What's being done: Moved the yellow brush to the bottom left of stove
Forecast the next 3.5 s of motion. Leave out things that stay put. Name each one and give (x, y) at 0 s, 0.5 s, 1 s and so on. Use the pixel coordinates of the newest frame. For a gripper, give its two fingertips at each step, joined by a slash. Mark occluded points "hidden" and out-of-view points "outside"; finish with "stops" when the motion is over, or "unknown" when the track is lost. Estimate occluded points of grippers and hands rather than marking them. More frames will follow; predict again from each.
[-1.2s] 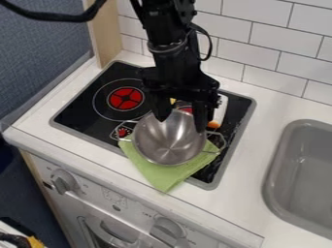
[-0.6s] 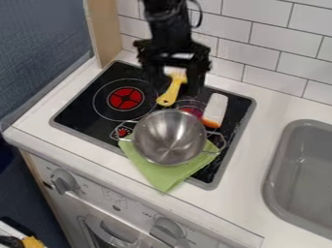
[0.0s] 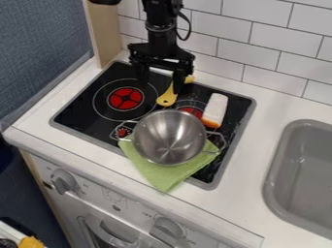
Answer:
yellow brush: (174, 87) (174, 85) (174, 74) (174, 63) (124, 76) (76, 95) (81, 101) (83, 101)
black robot gripper: (142, 86)/(177, 93) (146, 102)/(176, 106) (148, 93)/(174, 97) (150, 83)/(172, 87) (98, 98)/(120, 101) (46, 120)/(69, 120) (53, 124)/(78, 126) (48, 115)/(80, 119)

